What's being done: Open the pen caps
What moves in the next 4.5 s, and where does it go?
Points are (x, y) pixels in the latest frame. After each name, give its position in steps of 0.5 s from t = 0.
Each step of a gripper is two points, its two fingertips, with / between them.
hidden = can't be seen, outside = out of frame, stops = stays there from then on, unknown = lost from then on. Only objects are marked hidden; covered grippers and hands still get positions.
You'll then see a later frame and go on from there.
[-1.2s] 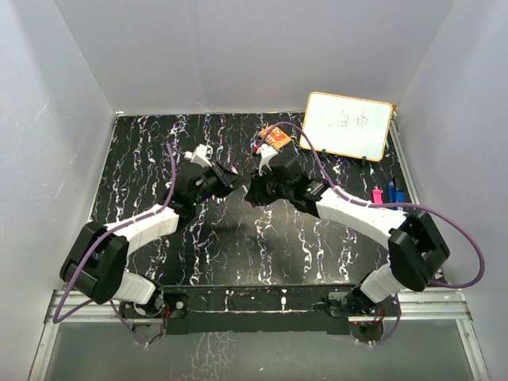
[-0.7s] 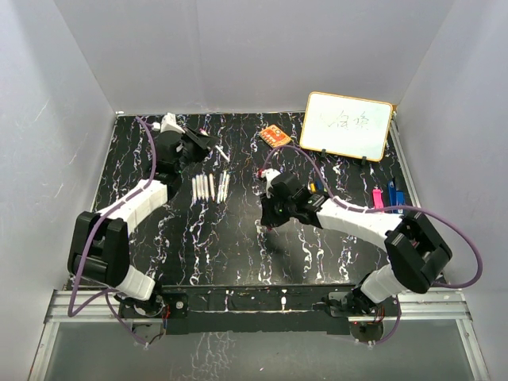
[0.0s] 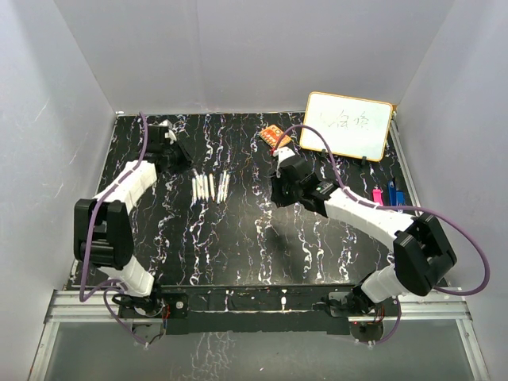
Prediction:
white pen: (193, 169) (185, 190) (183, 196) stops
robot's left gripper: (197, 165)/(197, 165) (185, 186)/(186, 185) (186, 193)/(186, 193) (186, 193)/(189, 191) (179, 188)/(186, 185) (158, 161)/(173, 153) (160, 167)/(182, 154) (163, 167)/(183, 155) (157, 177)/(177, 165) (138, 197)/(156, 180)
robot's right gripper: (273, 197)/(274, 197) (278, 194)/(279, 194) (279, 194)/(280, 194) (280, 193)/(281, 193) (285, 197)/(286, 197) (284, 196)/(285, 196) (279, 195)/(285, 193) (275, 177)/(292, 173) (306, 186)/(331, 189) (334, 188)/(357, 200)

